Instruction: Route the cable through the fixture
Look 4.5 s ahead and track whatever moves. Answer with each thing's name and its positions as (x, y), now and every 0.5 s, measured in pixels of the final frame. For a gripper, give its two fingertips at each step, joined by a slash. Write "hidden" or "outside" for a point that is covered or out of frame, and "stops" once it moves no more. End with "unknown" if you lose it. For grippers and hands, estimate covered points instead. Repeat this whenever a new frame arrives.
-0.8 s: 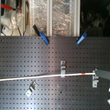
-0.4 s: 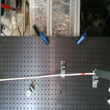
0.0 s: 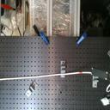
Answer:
white cable with red band: (55, 75) (54, 74) (52, 74) (50, 74) (49, 74) (49, 75) (48, 75) (47, 75) (46, 74) (44, 74)
robot's right gripper: outside (107, 77)/(107, 76) (101, 77)/(101, 76) (91, 75)/(91, 74) (89, 75)/(90, 74) (90, 75)/(90, 74) (89, 74)/(89, 73) (86, 76)/(86, 75) (82, 78)/(83, 77) (81, 79)/(81, 78)

